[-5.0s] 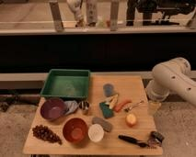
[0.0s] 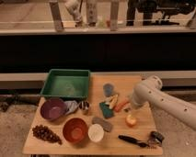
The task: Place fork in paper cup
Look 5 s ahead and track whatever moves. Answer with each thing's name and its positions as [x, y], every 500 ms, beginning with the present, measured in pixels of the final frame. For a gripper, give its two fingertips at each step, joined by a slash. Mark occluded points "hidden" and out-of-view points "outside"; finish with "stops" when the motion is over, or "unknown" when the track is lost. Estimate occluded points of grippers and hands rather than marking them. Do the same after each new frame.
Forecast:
robot's right gripper: [133, 115]/[126, 96] [134, 112]/[126, 93] [136, 108]/[127, 91] [141, 108]/[132, 91] [142, 110]/[134, 93] [141, 110]/[134, 96] [139, 110]/[134, 99] [138, 110]/[134, 100] [136, 107]/[134, 101] [135, 105]/[134, 103] [135, 105]/[134, 102]

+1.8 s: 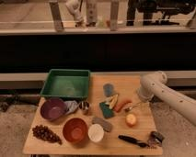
metal fork: [134, 106] [134, 106] [134, 106] [134, 106] [134, 106] [134, 105] [134, 105] [133, 104] [132, 104] [131, 104] [130, 104]
robot's right gripper: [143, 109]/[134, 92] [141, 110]/[134, 95] [140, 110]/[134, 98] [139, 111]/[134, 99] [137, 109]/[134, 100] [135, 106]/[134, 102] [135, 105]/[134, 103] [136, 103]/[135, 100] [136, 100]/[136, 99] [137, 99]/[136, 98] [137, 98]/[137, 97]

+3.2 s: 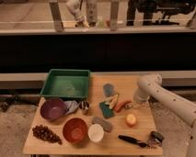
metal fork: [134, 104] [133, 104] [132, 104] [131, 104] [130, 104] [128, 104] [127, 104] [126, 104] [125, 104] [124, 104] [123, 104]
robot's right gripper: [135, 105]/[134, 102] [136, 102]/[136, 101] [137, 100]/[137, 98] [137, 99]/[136, 98] [137, 98]/[136, 97] [137, 98]/[136, 97] [136, 99]/[135, 97] [135, 99]/[134, 98] [132, 99]/[131, 98] [127, 100]/[127, 99] [124, 102]/[123, 101]

